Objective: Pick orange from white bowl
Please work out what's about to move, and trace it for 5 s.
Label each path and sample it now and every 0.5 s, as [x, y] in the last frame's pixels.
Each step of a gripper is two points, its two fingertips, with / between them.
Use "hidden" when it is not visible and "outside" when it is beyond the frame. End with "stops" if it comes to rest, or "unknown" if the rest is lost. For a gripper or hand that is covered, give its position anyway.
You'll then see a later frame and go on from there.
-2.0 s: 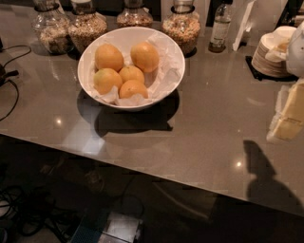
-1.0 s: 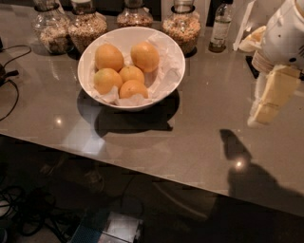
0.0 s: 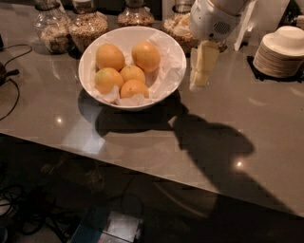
robot gripper: [194, 89]/[175, 32] [182, 79]/[162, 26] [176, 79]/[155, 27] [161, 74]/[137, 23] [134, 61]/[104, 7] [121, 43]/[92, 2] [123, 45]/[97, 0] [142, 65]/[122, 21] [153, 73]/[137, 29] [161, 65]/[137, 21] [166, 59]/[136, 14]

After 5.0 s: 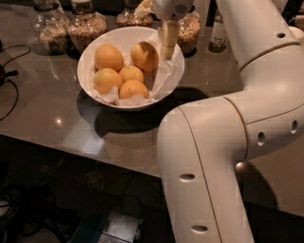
orange: [144, 57] [144, 57] [144, 57] [144, 57] [144, 57] [144, 57] [144, 57] [146, 58] [149, 59] [154, 53] [157, 44]
robot gripper: [166, 59]/[136, 14] [157, 62]/[135, 29] [147, 63]/[134, 43] [153, 69]/[131, 33] [154, 70]/[131, 33] [152, 71]/[132, 38] [152, 74]/[133, 41] [150, 76]/[135, 46] [152, 76]/[139, 48] [159, 70]/[145, 43] [161, 61]/[148, 33]

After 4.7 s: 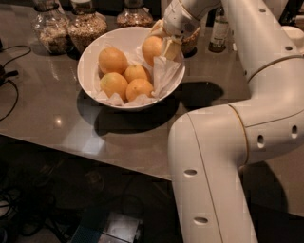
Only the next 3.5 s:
orange: [156, 51] [158, 41] [167, 36] [176, 39] [182, 49] [184, 55] [185, 61] [193, 71]
robot gripper: [161, 67]/[147, 41] [161, 58]/[149, 29] [169, 54]/[157, 23] [178, 56]/[166, 24] [183, 65]/[172, 33] [185, 72]/[174, 37] [187, 79]/[176, 42] [195, 89]/[183, 49]

